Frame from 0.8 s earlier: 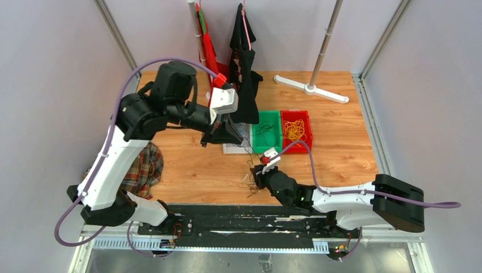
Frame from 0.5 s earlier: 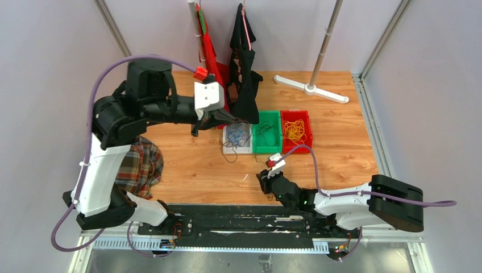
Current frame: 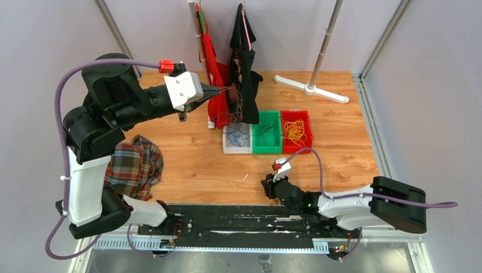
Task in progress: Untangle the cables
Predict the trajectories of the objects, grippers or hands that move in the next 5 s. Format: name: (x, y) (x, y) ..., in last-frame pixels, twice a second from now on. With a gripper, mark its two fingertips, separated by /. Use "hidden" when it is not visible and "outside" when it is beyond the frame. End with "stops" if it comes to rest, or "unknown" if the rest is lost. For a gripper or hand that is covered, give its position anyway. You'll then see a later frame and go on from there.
long thin black cable: (235, 110) (239, 137) (257, 142) (258, 143) (258, 145) (268, 129) (270, 120) (267, 125) (266, 131) stops
robot's left gripper: (222, 91)/(222, 91) (242, 120)/(242, 120) (254, 129)/(254, 129) (249, 136)/(249, 136) (243, 131)/(243, 131) (269, 111)/(269, 111) (270, 97)/(270, 97) (266, 112)/(266, 112) (265, 123)/(265, 123) (266, 125)/(267, 128) (261, 113)/(268, 130)
robot's right gripper: (261, 181)/(265, 179) (259, 166)/(271, 161) (257, 155)/(269, 149) (270, 144)/(270, 144) (281, 157)/(282, 157) (274, 149)/(283, 147) (284, 150)/(298, 149) (289, 153)/(302, 152) (289, 154)/(302, 154) (290, 154)/(304, 153) (285, 157)/(302, 154)

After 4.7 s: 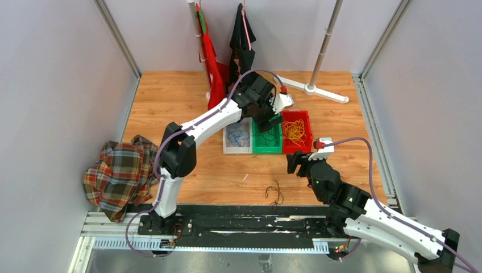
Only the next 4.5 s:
short thin black cable: (274, 194) (272, 186) (270, 177) (270, 163) (271, 136) stops
robot's left gripper: (263, 114)/(270, 129) (251, 114)/(258, 135) (236, 139)/(242, 159) (216, 125)/(226, 142) (191, 117)/(206, 131) (189, 120)/(205, 131) (187, 119)/(203, 130) (174, 135)/(192, 140) (173, 136)/(192, 140) (173, 127)/(192, 132)
robot's right gripper: (288, 154)/(305, 153) (276, 173)/(293, 168) (277, 194)/(278, 194) (275, 159)/(276, 159) (280, 122)/(280, 121) (265, 127)/(266, 127) (259, 123)/(274, 119) (324, 129)/(343, 133) (339, 147)/(356, 154) (319, 140)/(337, 141)

